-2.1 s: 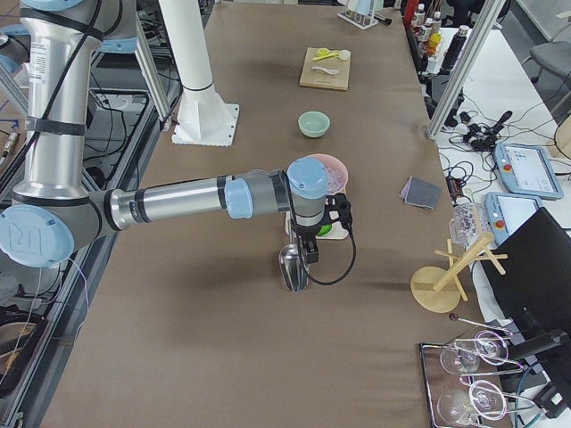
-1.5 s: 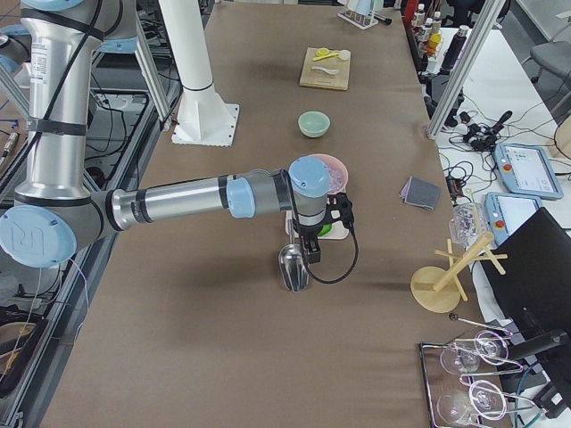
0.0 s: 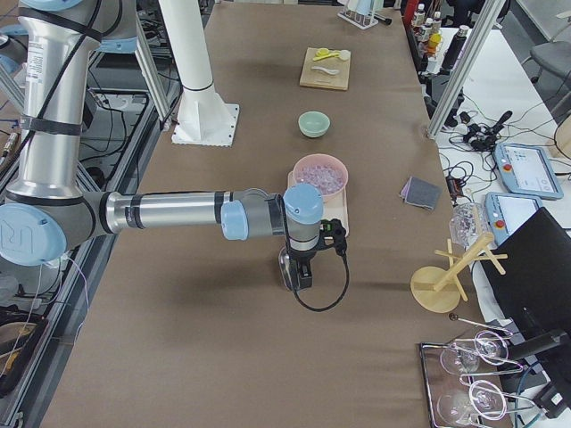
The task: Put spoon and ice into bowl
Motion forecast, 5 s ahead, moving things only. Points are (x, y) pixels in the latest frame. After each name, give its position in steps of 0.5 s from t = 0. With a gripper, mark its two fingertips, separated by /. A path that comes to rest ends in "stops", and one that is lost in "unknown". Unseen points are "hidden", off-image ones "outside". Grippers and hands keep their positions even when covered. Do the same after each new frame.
white ceramic spoon: (326, 70) (326, 70) (326, 70) (326, 70) (326, 70) (326, 70) (326, 70) (325, 73) (324, 80) (322, 88) (321, 94)
left gripper: (304, 288)/(304, 282) (304, 285)/(304, 279) (311, 266)/(311, 260) (322, 236)/(322, 231) (332, 207)/(332, 202) (335, 185)/(335, 181) (331, 175)/(331, 171) stops
right gripper: outside outside outside outside (330, 42)/(330, 39) (327, 54)/(327, 51) (324, 68)/(324, 65) (323, 74)/(323, 71) (322, 81)/(322, 78) (322, 88)/(322, 86) (319, 96)/(319, 94)

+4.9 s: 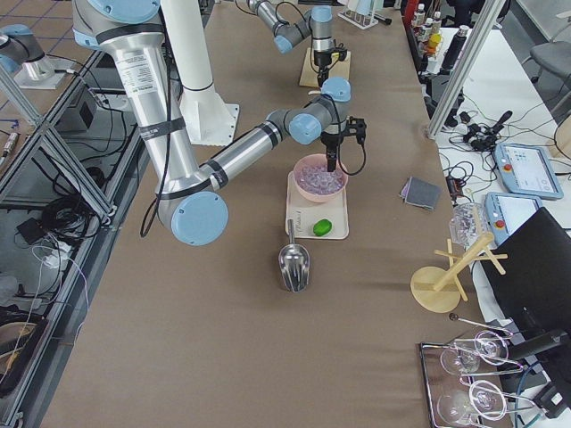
white ceramic spoon: (321, 94) hidden hidden hidden (305, 121) stops
clear ice cube: (320, 178) (320, 178) (320, 178) (320, 178) (320, 178) (320, 178) (320, 171) (321, 147) (322, 123) (319, 124) (316, 127)
left gripper: (331, 172)/(331, 168) (330, 173)/(330, 169) (329, 176)/(329, 172) (327, 180)/(328, 176) (324, 182)/(326, 178) (321, 180)/(323, 177) (320, 172)/(321, 169) (320, 148)/(322, 145) (321, 124)/(323, 121) (323, 128)/(325, 125) (326, 135)/(327, 131)
right gripper: (321, 94)/(321, 91) (313, 104)/(313, 101) (314, 101)/(315, 97) (319, 89)/(323, 84) (323, 79)/(329, 74) (325, 74)/(331, 69) (329, 65)/(335, 60) (328, 41)/(334, 37) (327, 17)/(332, 13) outside outside

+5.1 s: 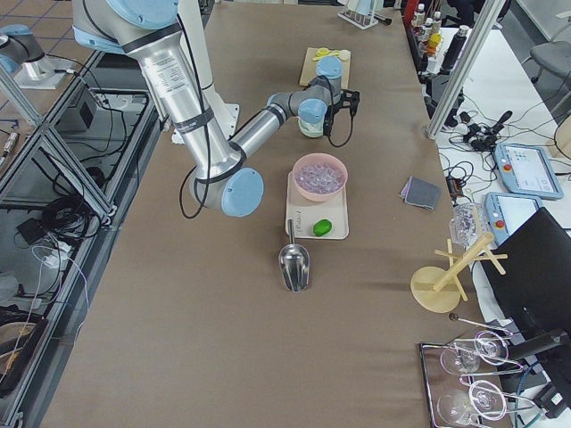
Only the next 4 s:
left gripper: (327, 136)/(327, 133) (347, 190)/(347, 186) (343, 239)/(343, 234) (337, 287)/(336, 281) (335, 303)/(334, 296) (337, 302)/(336, 296) (336, 302)/(335, 296) (332, 303)/(331, 297) (329, 305)/(328, 298)

